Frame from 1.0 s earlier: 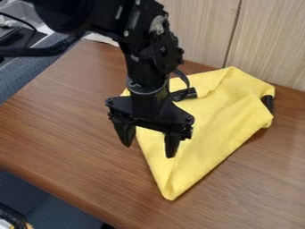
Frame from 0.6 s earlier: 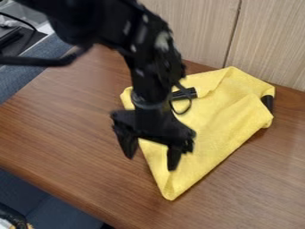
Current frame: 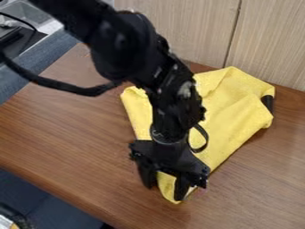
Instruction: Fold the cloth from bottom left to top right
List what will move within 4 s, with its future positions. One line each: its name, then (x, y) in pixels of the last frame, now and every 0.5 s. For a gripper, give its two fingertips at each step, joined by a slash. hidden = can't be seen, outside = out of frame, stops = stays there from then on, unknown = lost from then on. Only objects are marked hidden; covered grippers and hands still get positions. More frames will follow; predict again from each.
yellow cloth: (194, 122) (191, 129) (191, 127) (203, 114) (204, 111) (204, 112) (202, 115) stops
black robot gripper: (150, 188)/(178, 200) (148, 205)/(158, 209) (148, 185)/(154, 186) (173, 125)/(180, 127) (184, 110)/(191, 112) (184, 118)/(193, 120) (174, 117)/(195, 120) (165, 104)/(199, 109) (156, 87)/(196, 91)

